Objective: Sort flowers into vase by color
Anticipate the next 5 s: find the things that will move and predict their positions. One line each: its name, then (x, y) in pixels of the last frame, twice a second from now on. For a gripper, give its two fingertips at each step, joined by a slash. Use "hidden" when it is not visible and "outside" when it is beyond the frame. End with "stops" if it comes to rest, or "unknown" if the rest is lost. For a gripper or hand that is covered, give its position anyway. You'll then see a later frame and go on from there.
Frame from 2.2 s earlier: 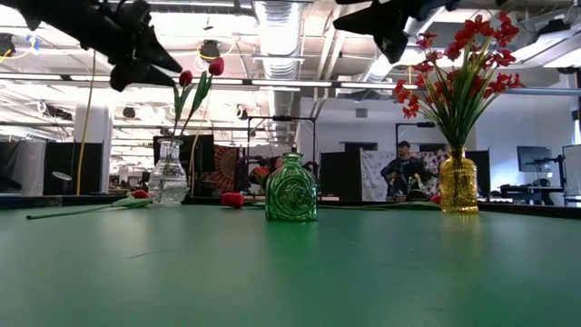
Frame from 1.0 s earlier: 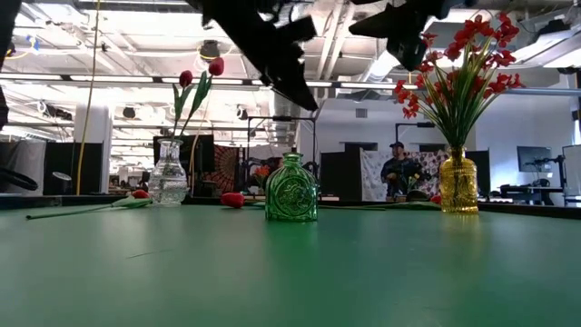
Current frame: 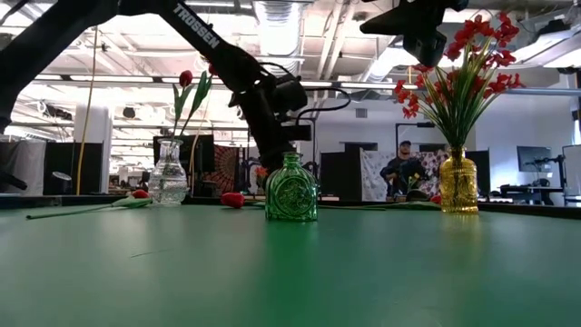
red tulip: (292, 204) (292, 204) (292, 204) (289, 155) (273, 114) (257, 72) (274, 57) (287, 46) (294, 41) stops
robot's left gripper: (291, 189)/(293, 193) (277, 207)/(277, 209) (272, 208)/(272, 208) (265, 157)/(264, 158) (244, 115)/(243, 115) (226, 75)/(225, 76) (240, 58)/(238, 59) (251, 45)/(249, 46) (258, 39)/(257, 40) (258, 39)/(257, 40) (259, 31)/(255, 35)
robot's right gripper: outside/(364, 30) (362, 2)/(363, 32) (362, 2)/(363, 32) outside/(352, 16) outside (329, 5)/(332, 31) (317, 27)/(323, 57) (308, 29)/(314, 61) (308, 27)/(315, 59) (315, 46)/(317, 54) (314, 47)/(315, 49)

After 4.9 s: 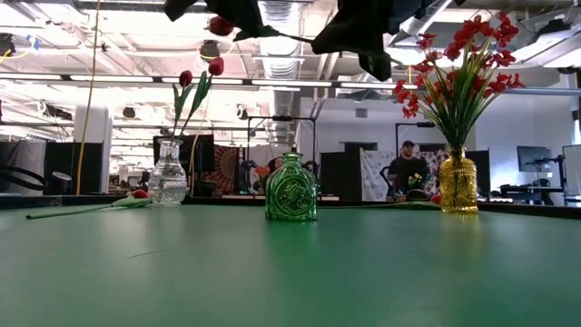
red tulip: (297, 39) (295, 45) (307, 13) hidden hidden hidden hidden hidden hidden hidden (195, 27)
robot's left gripper: (260, 34)/(257, 36) outside outside outside outside outside outside outside outside outside (199, 41)/(199, 41)
robot's right gripper: (314, 48)/(315, 49) (306, 54)/(307, 56) outside outside outside outside outside outside outside outside/(289, 16) outside/(289, 14)

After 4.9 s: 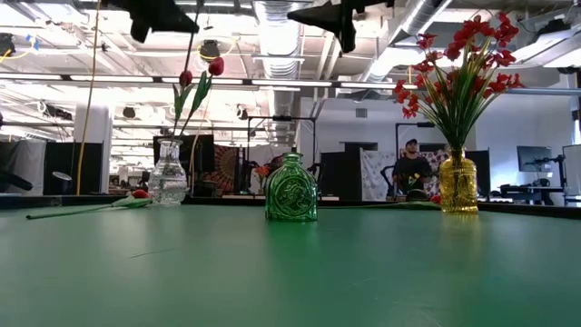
red tulip: (195, 23) (194, 43) (184, 56) (182, 68) (189, 85) (186, 100) (184, 115) (185, 121) stops
robot's left gripper: (199, 30)/(199, 30) (198, 54)/(198, 54) (186, 52)/(186, 52) (184, 68)/(184, 68) (192, 82)/(192, 82) (189, 100)/(189, 100) (182, 118)/(182, 118) (174, 106)/(179, 105) (158, 108)/(161, 104) (160, 98)/(159, 90) (170, 98)/(166, 91)
robot's right gripper: outside/(289, 15) outside/(288, 8) outside/(288, 7) outside/(288, 8) outside/(289, 10) outside/(290, 16) outside/(290, 18) outside/(290, 15) outside/(294, 2) outside/(485, 53) outside

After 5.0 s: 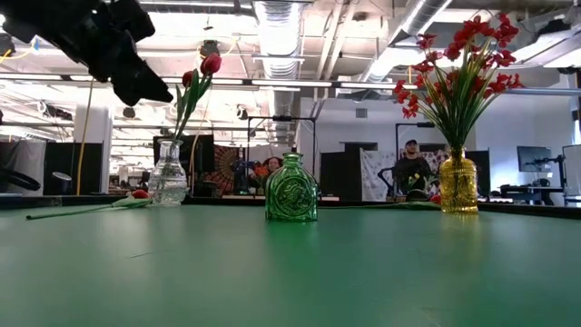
orange tulip: hidden hidden hidden (550, 196) (508, 15) hidden (313, 14) (290, 20) (288, 27) (290, 37) (293, 51)
robot's left gripper: (170, 98)/(166, 91) (181, 102)/(176, 94) (182, 103)/(177, 95) (182, 101)/(177, 94) (182, 101)/(178, 94) (182, 102)/(178, 93) (182, 102)/(178, 94) (189, 94)/(186, 85) stops
robot's right gripper: outside outside outside outside (527, 21)/(525, 24) outside outside outside (290, 5)/(290, 5) (288, 20)/(288, 20) (291, 41)/(292, 42)

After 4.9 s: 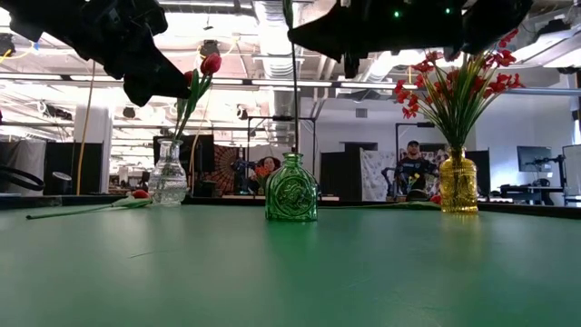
orange tulip: (293, 50) (293, 55) (288, 72) (282, 94) (280, 105) (280, 108) (280, 111) stops
red tulip: (100, 207) (100, 207) (100, 207) (100, 207) (100, 207) (100, 207) (100, 207) (100, 207) (100, 207) (102, 201) (104, 171)
robot's left gripper: (190, 94)/(188, 85) (190, 94)/(188, 85) (189, 94)/(188, 85) (189, 94)/(188, 85) (186, 97)/(184, 88) (121, 130)/(129, 124) (87, 169)/(108, 163) (82, 198)/(113, 189) (92, 208)/(116, 204) (97, 212)/(105, 211) (106, 190)/(106, 190)
robot's right gripper: (291, 34)/(291, 34) (291, 44)/(292, 47) (291, 52)/(292, 57) (290, 43)/(294, 65) (298, 17)/(300, 42) outside/(326, 15) outside/(324, 21) outside/(326, 17) stops

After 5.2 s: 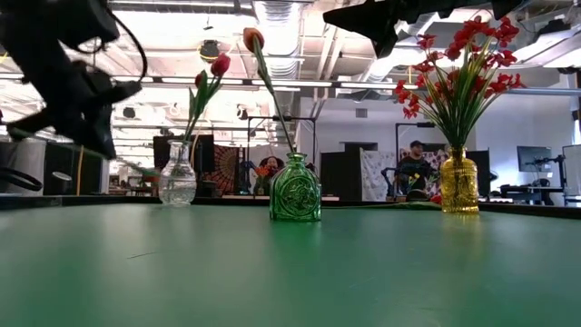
red tulip: (105, 157) (133, 88) (164, 17) hidden hidden (273, 16) (277, 16) (283, 15) (289, 15) (301, 23) (318, 27)
robot's left gripper: (113, 160)/(113, 160) (129, 95)/(129, 95) (176, 22)/(176, 22) outside outside outside outside outside outside outside outside
robot's right gripper: outside/(326, 18) outside/(326, 18) outside/(327, 21) outside/(328, 24) outside outside outside outside outside outside (319, 0)/(319, 1)

